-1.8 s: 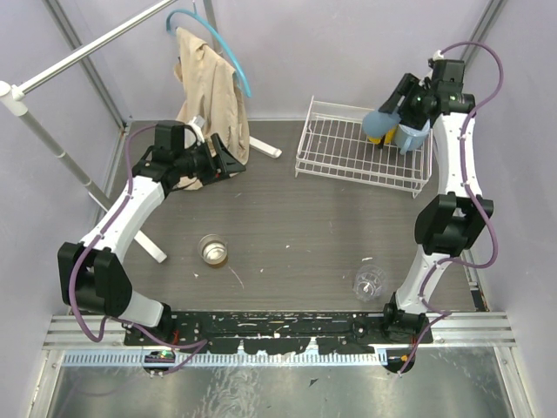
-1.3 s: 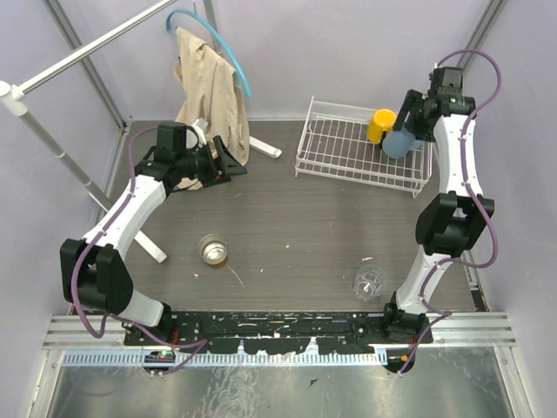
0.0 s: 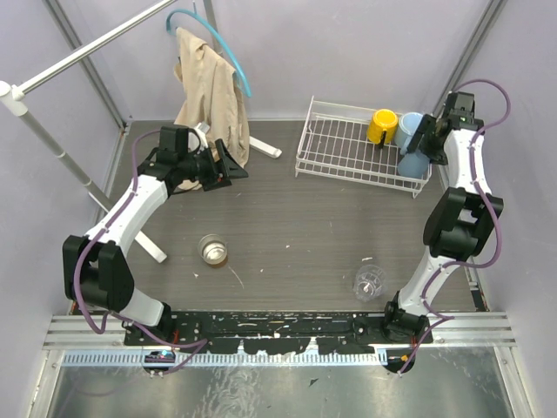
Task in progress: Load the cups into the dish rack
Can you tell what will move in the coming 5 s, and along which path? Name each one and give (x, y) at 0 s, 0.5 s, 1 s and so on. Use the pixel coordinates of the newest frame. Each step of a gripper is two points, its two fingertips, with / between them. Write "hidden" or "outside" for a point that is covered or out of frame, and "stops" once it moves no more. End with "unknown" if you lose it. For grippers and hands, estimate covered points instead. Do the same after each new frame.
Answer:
robot's left gripper: (231, 183)/(247, 174) (231, 184)/(247, 175) (231, 185)/(247, 176) (230, 188)/(247, 178) (236, 196)/(254, 190) (274, 226)/(296, 232) (318, 254)/(344, 263) (347, 257)/(373, 263) (347, 268)/(368, 275) (344, 272)/(360, 277) (350, 275)/(351, 275)
robot's right gripper: (411, 153)/(431, 161) (406, 157)/(426, 166) (405, 156)/(425, 164) (400, 156)/(426, 165) (405, 150)/(433, 160) (412, 136)/(443, 147) (415, 138)/(448, 150) (428, 145)/(458, 162) (424, 147)/(453, 165) stops

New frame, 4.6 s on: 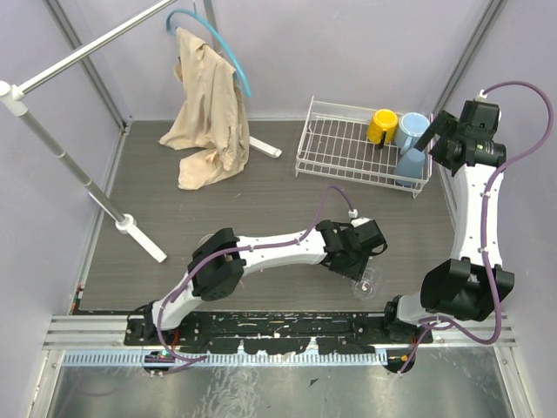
clear glass cup: (368, 282) (361, 279) (313, 220) (298, 188) (284, 156) (278, 146) (279, 151) (279, 152) (279, 154) (310, 138) (344, 128)
robot's left gripper: (345, 274)/(357, 278) (348, 274)/(350, 274) (302, 223)/(303, 223) (286, 179)/(286, 179) (279, 150)/(279, 149) (279, 150)/(278, 149) (279, 157)/(279, 156) (279, 157)/(279, 157) (279, 158)/(279, 157) (266, 164)/(267, 151) (242, 190)/(255, 179)
robot's right gripper: (422, 147)/(451, 165) (420, 147)/(449, 165) (385, 136)/(409, 152) (340, 129)/(351, 147) (316, 140)/(317, 160) (300, 139)/(297, 158) (289, 135)/(287, 154) (284, 137)/(283, 156) (284, 141)/(283, 156) (299, 136)/(299, 152) (343, 109)/(355, 123)

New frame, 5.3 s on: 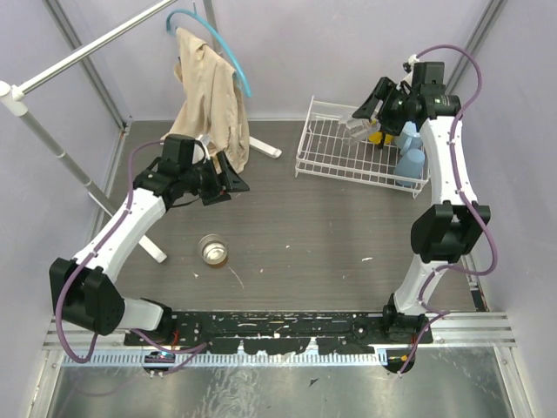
clear glass cup: (359, 128) (375, 142) (380, 150) (380, 155) stops
robot's left gripper: (231, 197)/(248, 187) (221, 197)/(240, 189) (221, 199)/(240, 191) (221, 198)/(240, 190) (221, 199)/(240, 190) (221, 199)/(240, 190) (221, 199)/(241, 190) (211, 203)/(233, 195) (186, 223)/(211, 218) (181, 256)/(203, 250) (186, 254)/(205, 247)
robot's right gripper: (354, 116)/(372, 127) (369, 130)/(390, 138) (372, 143)/(393, 148) (371, 148)/(393, 153) (372, 152)/(393, 157) (372, 153)/(393, 158) (370, 153)/(396, 159) (373, 148)/(400, 154) (375, 120)/(405, 127) (363, 125)/(394, 132) (362, 132)/(393, 139)

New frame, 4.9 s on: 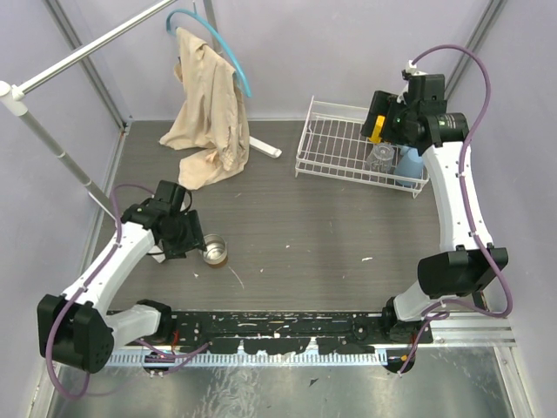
cream metal cup with brown band: (213, 251) (212, 249) (217, 234) (240, 182) (259, 146) (266, 142) (269, 143) (274, 141) (281, 135) (311, 117) (338, 115)
robot's left gripper: (186, 255)/(205, 248) (193, 252)/(205, 247) (204, 248)/(204, 248) (240, 183)/(240, 183) (257, 155)/(257, 155) (264, 153)/(264, 153) (267, 155)/(267, 155) (268, 155)/(268, 154) (250, 175)/(254, 155) (232, 202)/(246, 183) (228, 205)/(244, 188)
robot's right gripper: (363, 131)/(394, 138) (361, 133)/(391, 140) (353, 135)/(383, 141) (315, 145)/(332, 156) (293, 148)/(295, 166) (285, 137)/(286, 156) (275, 133)/(277, 153) (275, 134)/(276, 149) (283, 126)/(288, 141) (311, 105)/(328, 115) (340, 104)/(361, 111)

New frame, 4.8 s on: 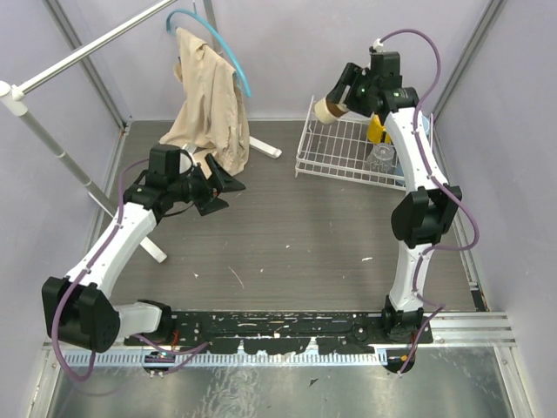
cream metal cup with brown band: (331, 109) (350, 124) (352, 135) (344, 148) (345, 154) stops
robot's left gripper: (228, 204)/(244, 187) (230, 209)/(246, 192) (232, 209)/(249, 191) (233, 207)/(249, 190) (233, 206)/(249, 189) (232, 206)/(249, 189) (229, 205)/(247, 189) (195, 196)/(218, 182) (159, 224)/(187, 219) (165, 207)/(192, 206) (166, 198)/(193, 197)
robot's right gripper: (329, 99)/(349, 107) (343, 114)/(365, 118) (345, 126)/(367, 127) (336, 145)/(358, 145) (337, 147)/(359, 146) (337, 149)/(361, 148) (338, 143)/(368, 141) (322, 146)/(356, 142) (331, 183)/(364, 180) (334, 210)/(365, 206) (355, 221)/(386, 219)

